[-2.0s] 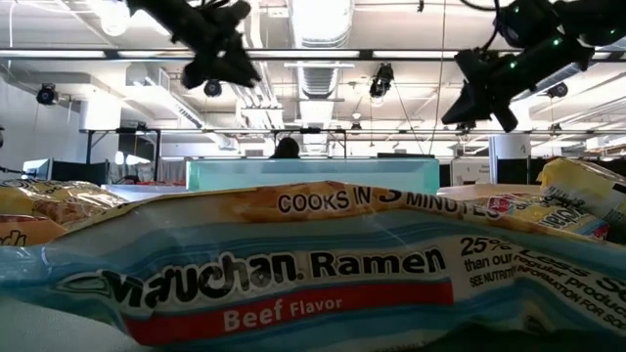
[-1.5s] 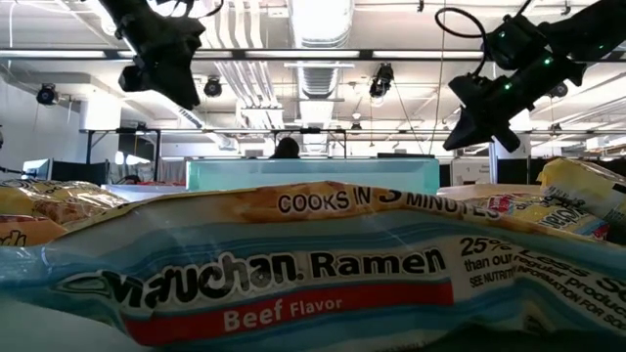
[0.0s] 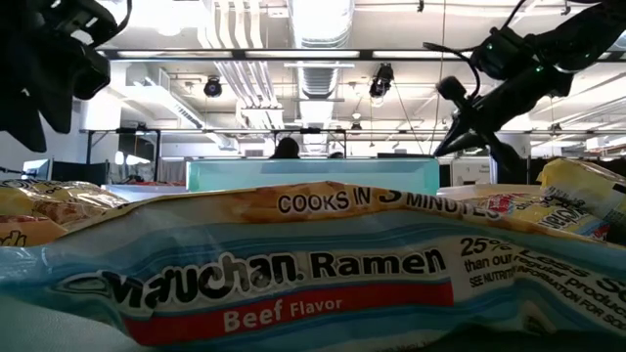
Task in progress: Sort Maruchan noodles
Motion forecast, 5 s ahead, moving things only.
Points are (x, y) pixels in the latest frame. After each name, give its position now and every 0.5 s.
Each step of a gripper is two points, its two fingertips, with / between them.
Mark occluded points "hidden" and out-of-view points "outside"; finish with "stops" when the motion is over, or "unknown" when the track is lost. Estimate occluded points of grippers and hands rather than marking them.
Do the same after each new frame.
yellow noodle packet: (57, 205) (57, 205) (57, 205) (59, 206) (80, 209) (122, 214) (131, 215) (131, 215) (134, 215) (145, 216) (144, 216)
robot's left gripper: (38, 149)/(58, 134) (44, 165)/(71, 150) (16, 152)/(45, 139) outside (69, 216)/(86, 209) (113, 214)/(126, 209) (128, 190)/(140, 182) (158, 182)/(169, 176) (165, 215)/(177, 209) (173, 216)/(184, 210) (174, 210)/(185, 203)
robot's right gripper: (431, 154)/(431, 154) (402, 105)/(402, 105) (379, 49)/(379, 49) (352, 42)/(352, 42) (315, 28)/(315, 28) (306, 82)/(306, 83) (302, 62)/(302, 62) (298, 66)/(298, 67) (295, 68)/(296, 68) stops

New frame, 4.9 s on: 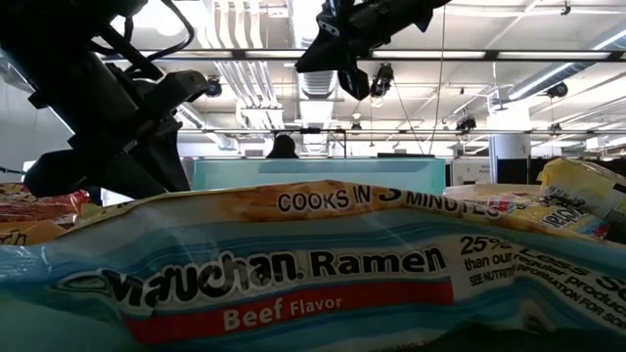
robot's left gripper: (173, 214)/(184, 207) (172, 184)/(183, 175) (125, 174)/(141, 163) (147, 195)/(162, 186) (137, 224)/(152, 217) (117, 221)/(129, 218) (115, 205)/(126, 204) (161, 175)/(173, 170) (140, 223)/(153, 222) (112, 209)/(126, 209) (137, 190)/(152, 186)
robot's right gripper: (296, 69)/(296, 69) (287, 53)/(288, 59) (280, 62)/(280, 69) (261, 88)/(261, 92) (235, 107)/(236, 111) (204, 138)/(205, 142) (198, 167)/(200, 170) (204, 173)/(204, 175) (207, 177)/(207, 178) (210, 180)/(211, 181) (223, 182)/(223, 184)

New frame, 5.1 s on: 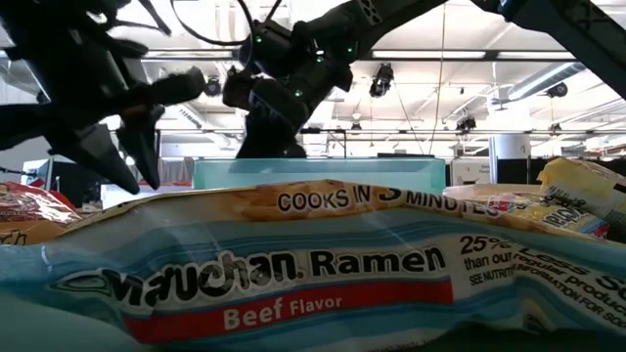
yellow noodle packet: (150, 217) (150, 217) (153, 210) (165, 183) (168, 184) (170, 187) (173, 190) (174, 192) (174, 193) (171, 192) (180, 164)
robot's left gripper: (140, 192)/(155, 188) (150, 212)/(163, 207) (130, 235)/(144, 230) (136, 246)/(151, 241) (145, 240)/(159, 234) (154, 236)/(167, 230) (159, 234)/(172, 229) (166, 230)/(179, 225) (171, 230)/(184, 224) (130, 197)/(143, 190) (107, 179)/(120, 172)
robot's right gripper: (233, 180)/(233, 182) (239, 170)/(240, 173) (218, 155)/(220, 158) (208, 139)/(214, 154) (194, 131)/(200, 148) (182, 146)/(189, 163) (184, 155)/(191, 167) (180, 177)/(188, 188) (186, 183)/(191, 188) (194, 175)/(198, 179) (206, 147)/(210, 153)

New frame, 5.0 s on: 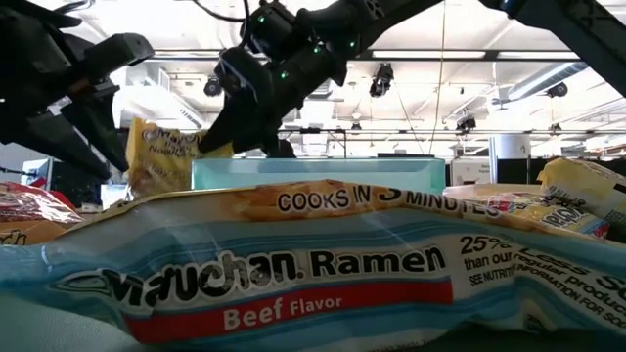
yellow noodle packet: (180, 164) (233, 145) hidden hidden hidden (328, 191) stops
red noodle packet: (23, 207) (23, 207) (23, 207) (23, 207) (23, 207) (23, 207) (23, 207) (34, 203) (61, 197) (61, 206) (61, 209)
robot's left gripper: (107, 179)/(120, 172) (92, 184)/(106, 178) (92, 184)/(106, 177) (94, 183)/(108, 177) (97, 181)/(111, 175) (82, 165)/(95, 159) (2, 177)/(19, 179) outside/(16, 219) (59, 192)/(65, 193) (10, 170)/(32, 167) (70, 188)/(87, 189)
robot's right gripper: (206, 147)/(210, 153) (254, 117)/(257, 124) (312, 120)/(313, 126) (315, 167)/(318, 171) (325, 146)/(330, 153) (301, 102)/(305, 114) (292, 93)/(294, 103) (292, 94)/(294, 103) (291, 93)/(292, 102) (283, 85)/(286, 95) (279, 79)/(282, 90)

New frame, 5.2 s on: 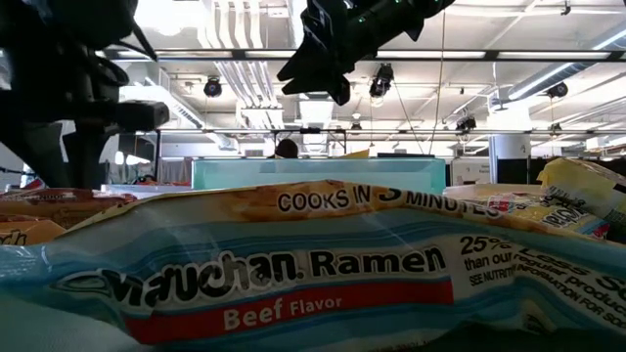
red noodle packet: (62, 210) (84, 211) (96, 211) (103, 210) (120, 207) (137, 204) (147, 202) (149, 201) (151, 201) (158, 198) (181, 196)
robot's left gripper: (63, 197)/(80, 197) (135, 202)/(139, 204) (101, 176)/(110, 174) (64, 211)/(73, 209) (74, 231)/(83, 230) (133, 233)/(140, 230) (133, 236)/(140, 233) (130, 238)/(138, 236) (130, 239)/(137, 236) (140, 223)/(147, 220) (139, 154)/(147, 150)
robot's right gripper: (279, 79)/(283, 90) (279, 79)/(282, 89) (276, 75)/(280, 86) (256, 92)/(261, 103) (236, 117)/(243, 136) (234, 118)/(243, 133) (220, 145)/(232, 161) (209, 181)/(222, 192) (196, 185)/(207, 196) (201, 186)/(203, 188) (204, 153)/(204, 153)

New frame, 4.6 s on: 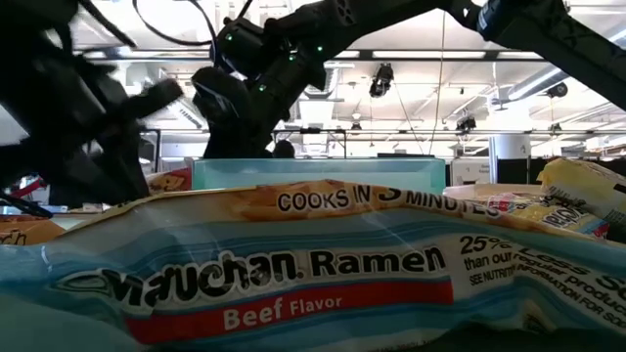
red noodle packet: (161, 198) (186, 196) (191, 209) (191, 209) (197, 202) stops
translucent teal bin: (319, 200) (319, 200) (319, 200) (319, 200) (319, 200) (321, 200) (322, 200) (322, 200) (323, 200) (324, 200) (334, 198)
robot's left gripper: (140, 211)/(147, 208) (131, 153)/(139, 149) (138, 195)/(145, 192) (154, 213)/(160, 211) (153, 237)/(160, 235) (147, 241)/(154, 239) (145, 242)/(152, 240) (145, 243)/(152, 241) (145, 242)/(152, 241) (148, 239)/(154, 237) (143, 205)/(150, 202)
robot's right gripper: (201, 180)/(202, 181) (205, 150)/(206, 150) (205, 163)/(205, 163) (213, 160)/(216, 165) (216, 163)/(224, 172) (219, 160)/(226, 170) (215, 171)/(222, 183) (212, 181)/(219, 193) (205, 193)/(213, 206) (206, 198)/(208, 201) (206, 196)/(206, 197)

